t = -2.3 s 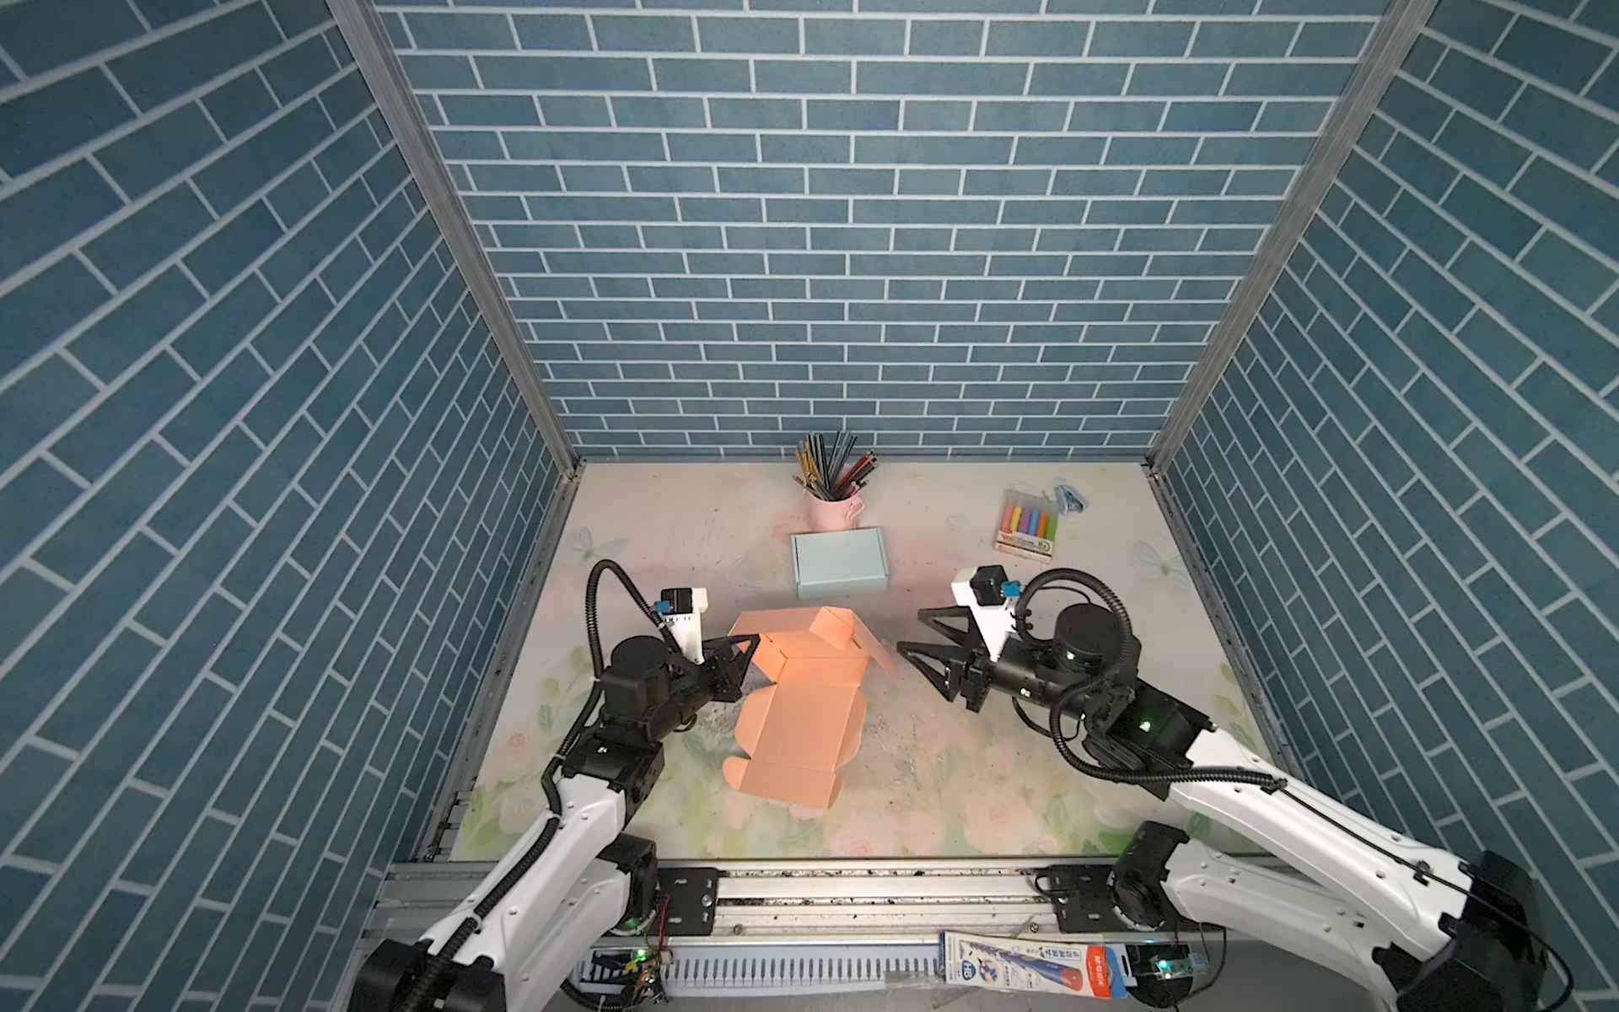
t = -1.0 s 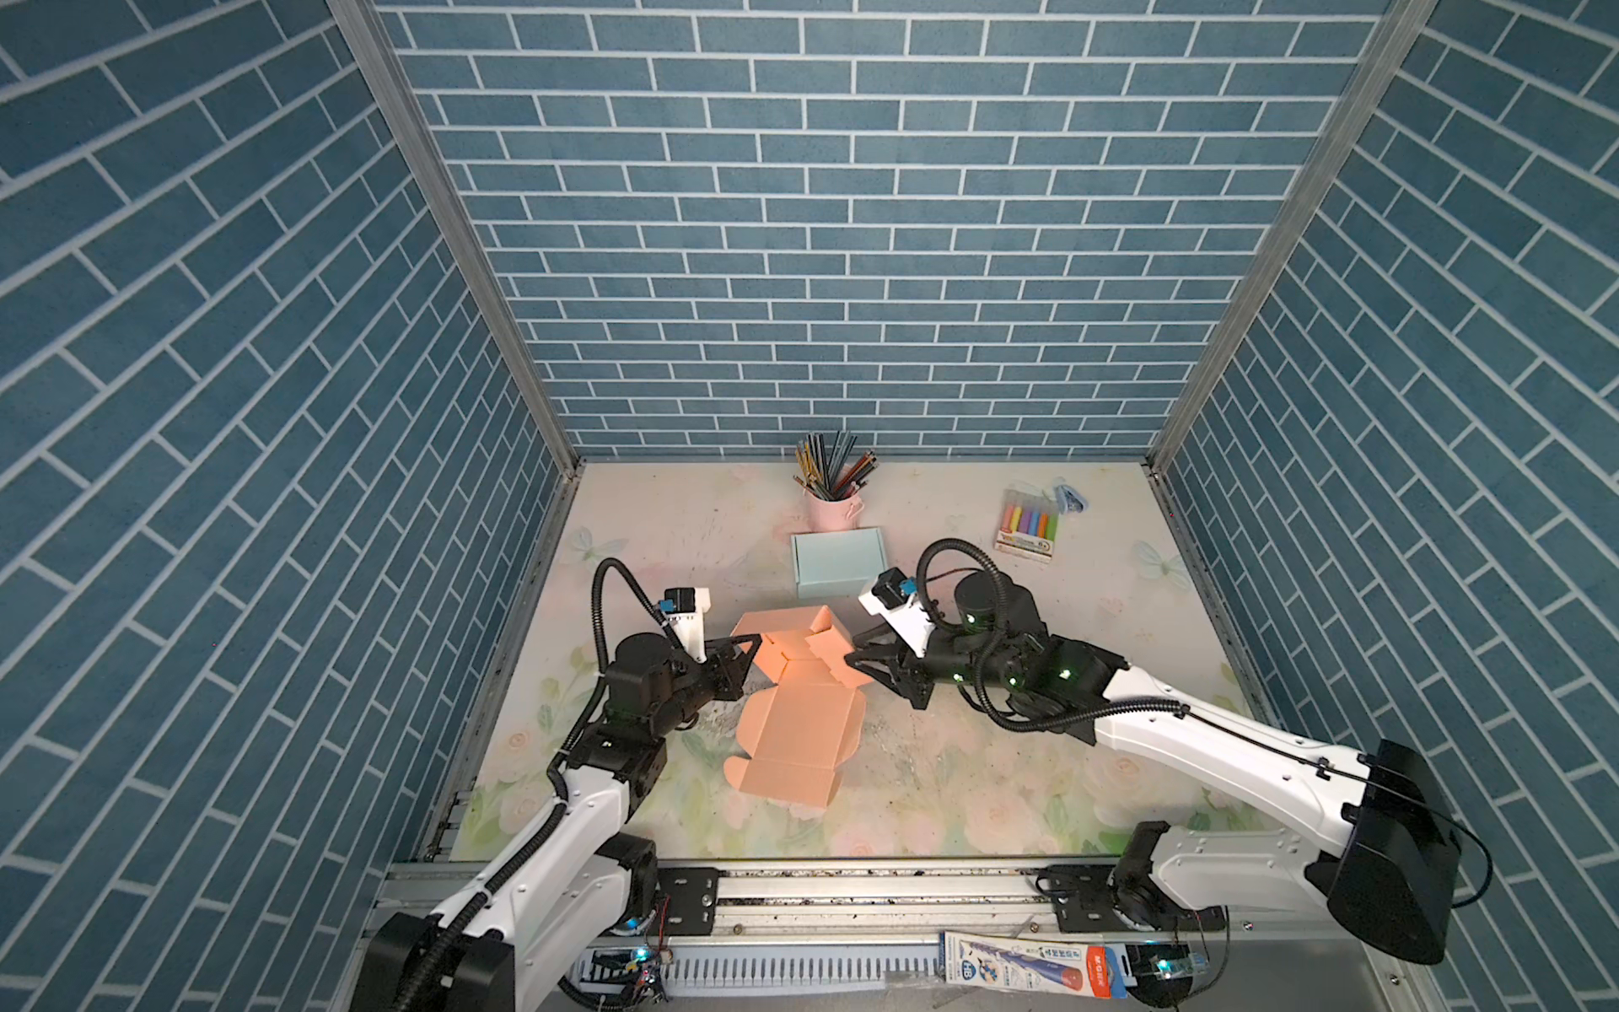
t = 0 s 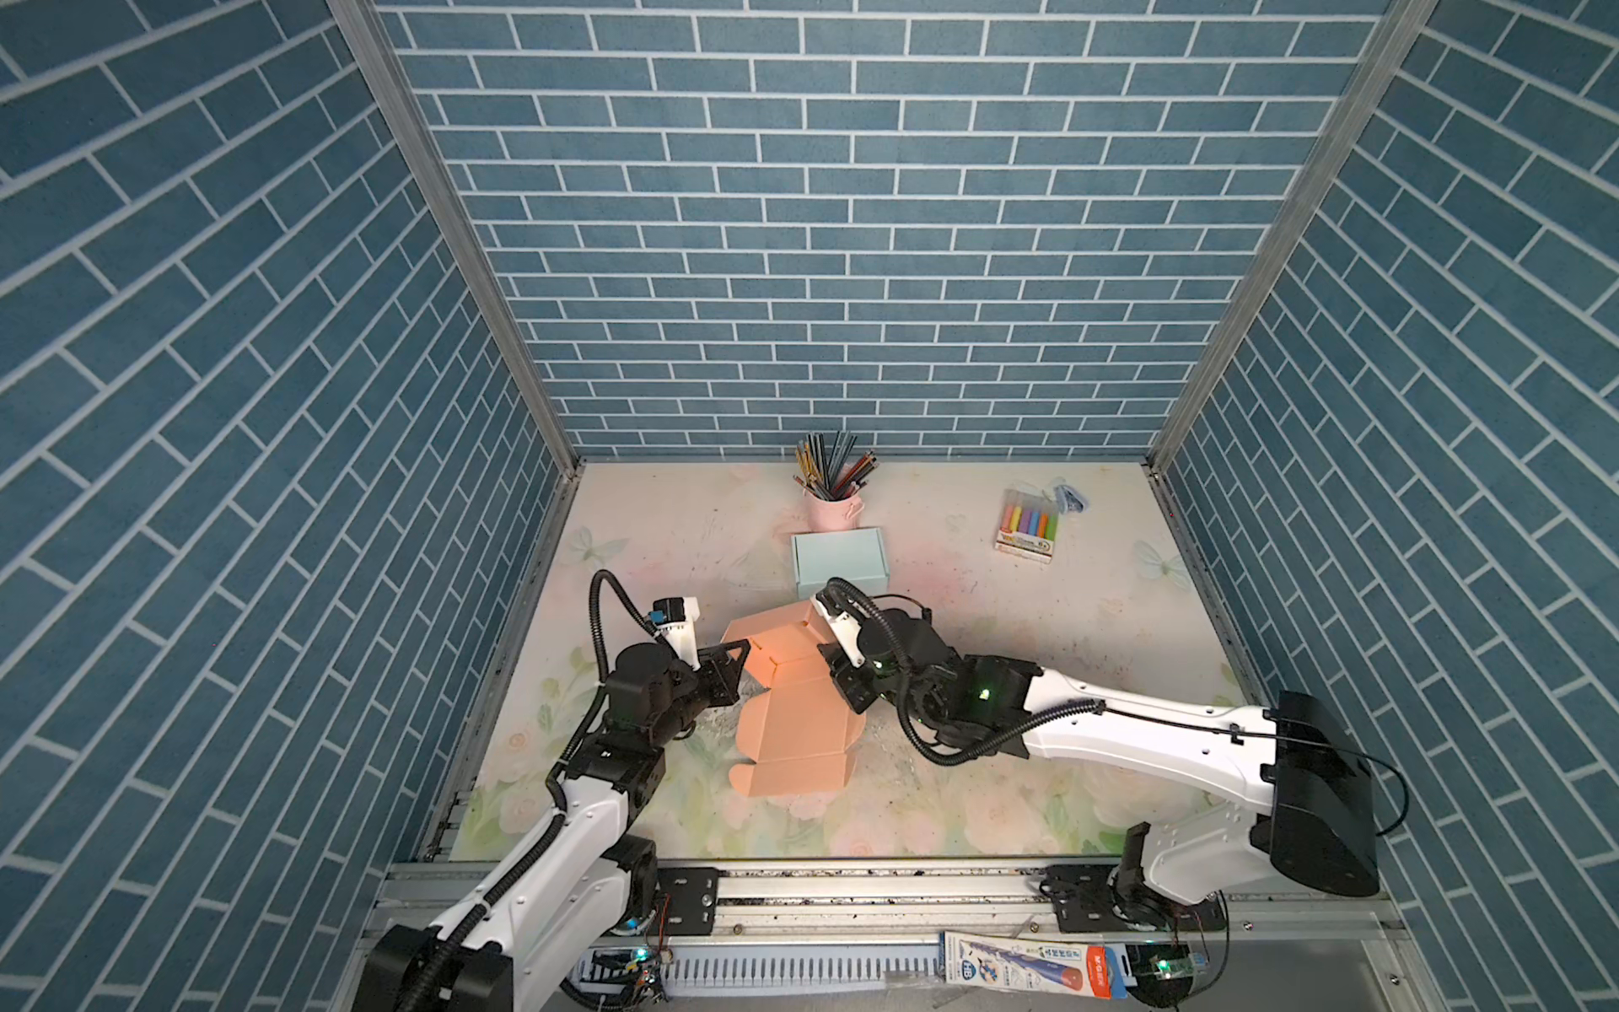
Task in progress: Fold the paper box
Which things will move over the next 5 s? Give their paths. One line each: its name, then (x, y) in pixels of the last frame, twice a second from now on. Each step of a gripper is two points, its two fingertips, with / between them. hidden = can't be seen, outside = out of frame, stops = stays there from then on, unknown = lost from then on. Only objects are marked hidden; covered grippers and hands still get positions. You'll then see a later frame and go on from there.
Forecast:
orange paper box: (794, 696) (803, 698) (819, 700) (834, 701) stops
robot's left gripper: (746, 645)/(748, 644) (747, 648)/(749, 647) (763, 651)/(765, 650) (777, 650)/(780, 649) (779, 649)/(782, 648) (786, 639)/(789, 638) stops
robot's right gripper: (821, 646)/(842, 627) (819, 637)/(840, 620) (844, 625)/(850, 620) (861, 616)/(865, 613) (865, 613)/(868, 611) (857, 627)/(881, 612) (851, 649)/(894, 622) (865, 664)/(901, 628) (897, 658)/(918, 636) (879, 658)/(890, 646) (860, 643)/(878, 628)

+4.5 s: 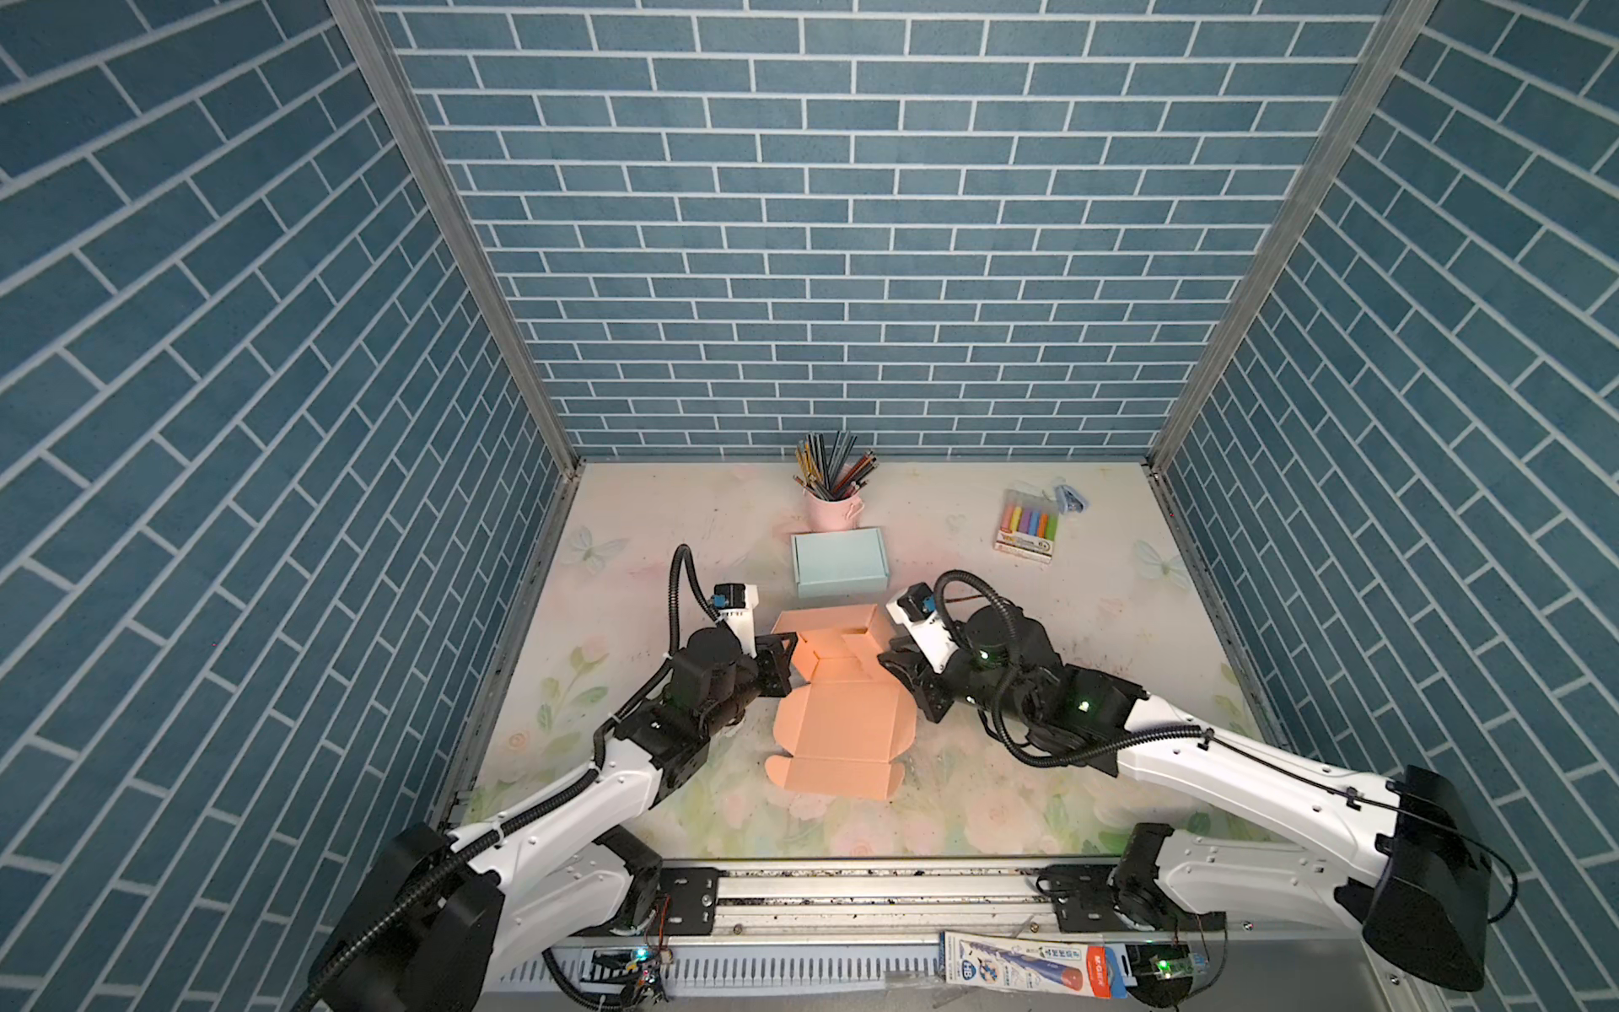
orange paper box: (840, 698) (838, 693) (839, 686) (844, 677) (846, 669) (846, 673) (841, 685) (837, 695) (846, 713) (850, 723) (853, 732)
robot's left gripper: (793, 637)/(796, 637) (784, 635)/(787, 634) (784, 635)/(787, 635) (788, 631)/(791, 631) (788, 628)/(791, 627) (796, 630)/(799, 629) (792, 629)/(795, 629) (793, 625)/(796, 626) (819, 641)/(822, 642) (843, 663)/(846, 665) (846, 659)/(849, 661)
robot's right gripper: (879, 659)/(890, 646) (860, 643)/(878, 628) (876, 622)/(882, 618) (876, 608)/(881, 605) (874, 592)/(877, 590) (873, 620)/(892, 607) (832, 625)/(877, 597) (845, 631)/(895, 594) (873, 640)/(913, 615) (861, 686)/(894, 666) (859, 691)/(890, 673)

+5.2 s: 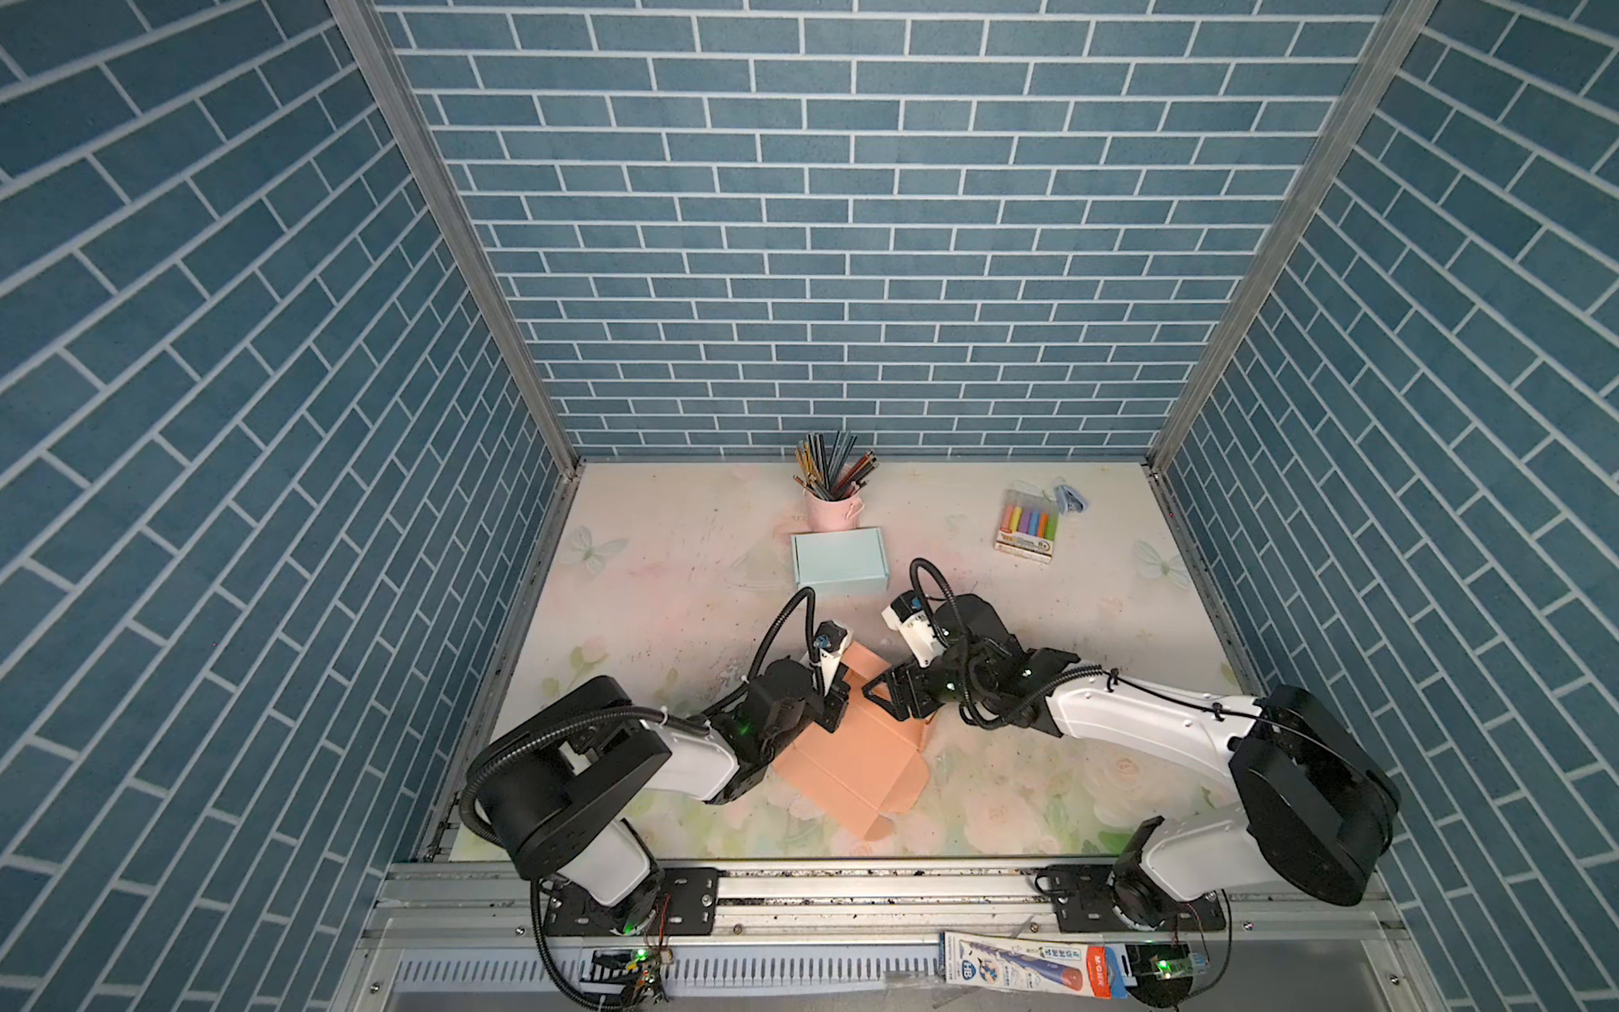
orange paper box: (855, 736) (857, 736) (862, 729) (869, 713) (871, 705) (871, 701) (872, 698) (868, 686) (859, 666) (858, 662) (865, 677)
robot's left gripper: (846, 659)/(850, 662) (840, 665)/(852, 673) (821, 672)/(839, 680) (769, 663)/(802, 666) (766, 699)/(803, 695) (793, 726)/(824, 721) (812, 714)/(822, 712) (812, 706)/(813, 706) (793, 669)/(794, 669) (813, 659)/(814, 659) (828, 668)/(829, 669)
robot's right gripper: (864, 691)/(894, 675) (872, 691)/(902, 676) (880, 680)/(909, 668) (891, 669)/(916, 662) (908, 662)/(930, 659) (909, 662)/(929, 660) (909, 665)/(929, 664) (914, 678)/(940, 674) (932, 669)/(961, 657) (952, 634)/(987, 613) (904, 637)/(923, 599)

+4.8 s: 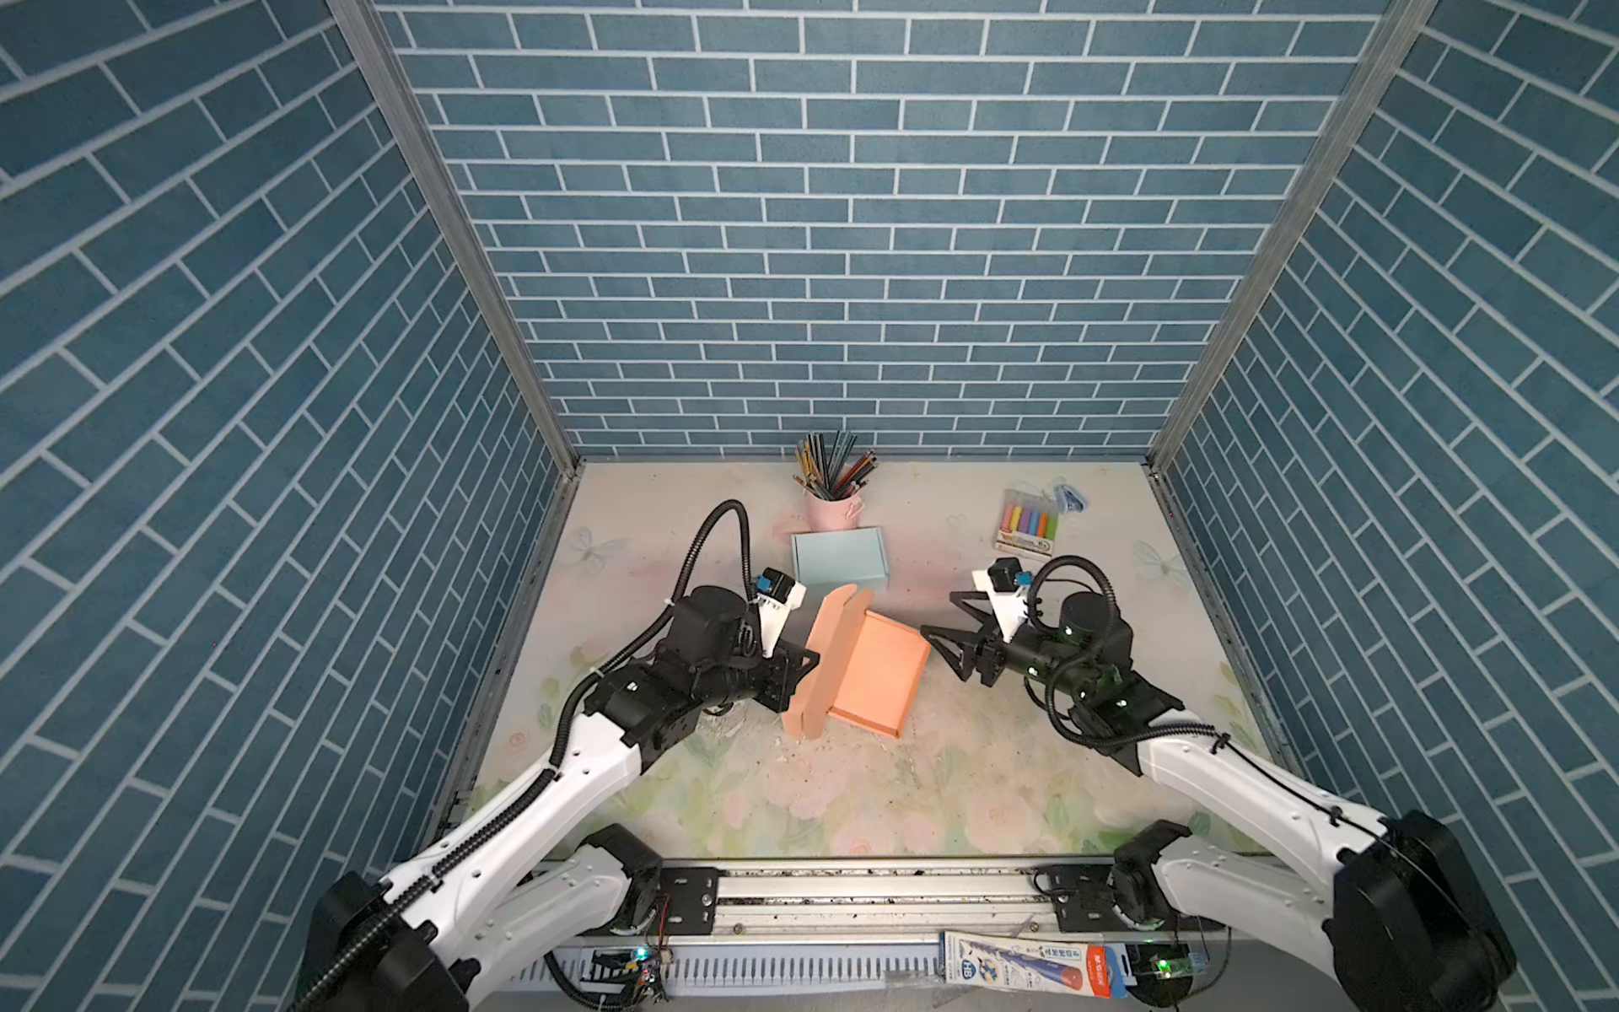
orange paper box: (858, 665) (875, 693) (877, 700) (876, 697) (878, 689) (881, 681) stops
robot's left gripper: (817, 659)/(818, 660) (838, 672)/(839, 674) (839, 674)/(840, 675) (834, 668)/(835, 669) (794, 644)/(832, 664) (784, 667)/(822, 677) (802, 657)/(827, 663) (817, 659)/(823, 660) stops
robot's right gripper: (923, 628)/(950, 598) (889, 644)/(902, 604) (886, 645)/(891, 627) (891, 635)/(892, 633) (911, 636)/(912, 635) (930, 636)/(931, 635) stops

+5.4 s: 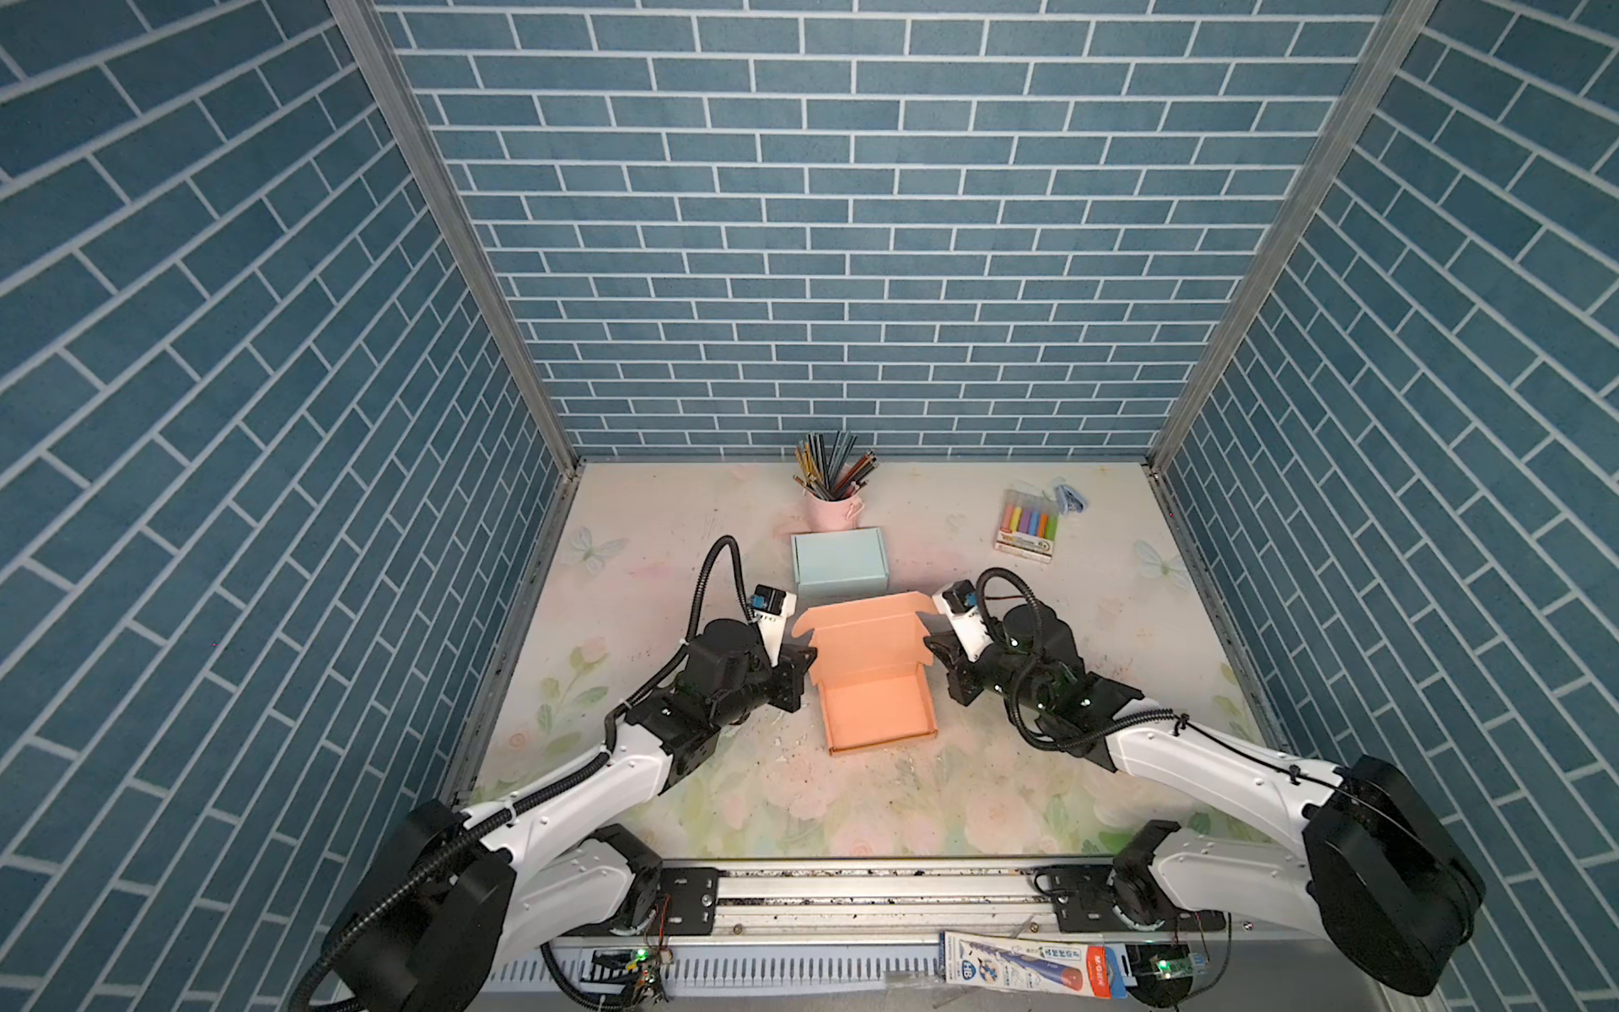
robot's left gripper: (816, 652)/(816, 653) (815, 617)/(816, 617) (824, 611)/(825, 611) (829, 632)/(830, 632) (832, 636)/(833, 637) (833, 647)/(833, 647) (830, 658)/(831, 659) (831, 665)/(831, 665) (832, 668)/(833, 668) (835, 670)/(836, 670) (833, 683)/(854, 691)
robot's right gripper: (925, 641)/(926, 640) (917, 632)/(920, 630) (919, 624)/(923, 622) (923, 634)/(928, 632) (923, 647)/(928, 644) (924, 665)/(929, 662) (926, 671)/(934, 667) (937, 687)/(948, 681) (973, 658)/(988, 650) (913, 601)/(927, 595) (893, 638)/(904, 633)

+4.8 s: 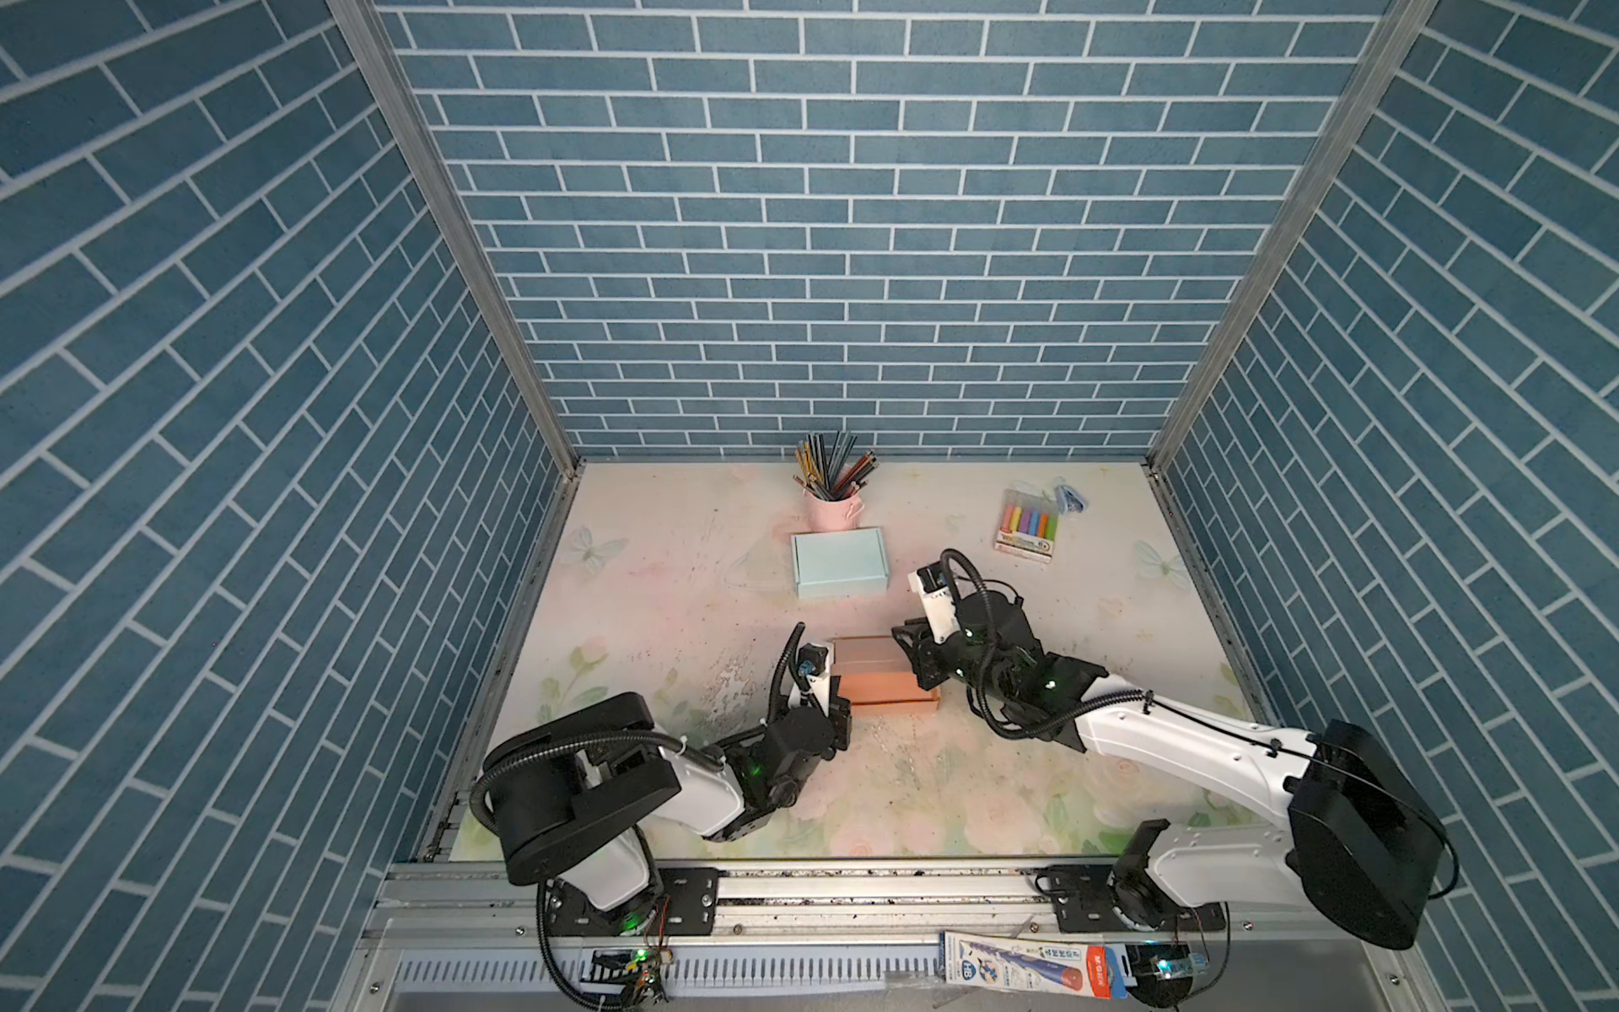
robot's left gripper: (836, 672)/(839, 673) (830, 691)/(867, 707) (829, 705)/(875, 738) (807, 642)/(852, 655) (824, 651)/(853, 658) (826, 665)/(852, 671) (827, 673)/(852, 678) (826, 677)/(850, 682) (827, 675)/(852, 679) (820, 654)/(849, 660) (828, 692)/(860, 702)
robot's right gripper: (894, 630)/(906, 625) (897, 657)/(907, 652) (895, 657)/(905, 651) (896, 661)/(905, 656) (897, 666)/(907, 661) (898, 664)/(907, 659) (913, 678)/(922, 673) (916, 685)/(926, 681) (921, 686)/(931, 681) (928, 704)/(949, 696) (923, 722)/(952, 714)

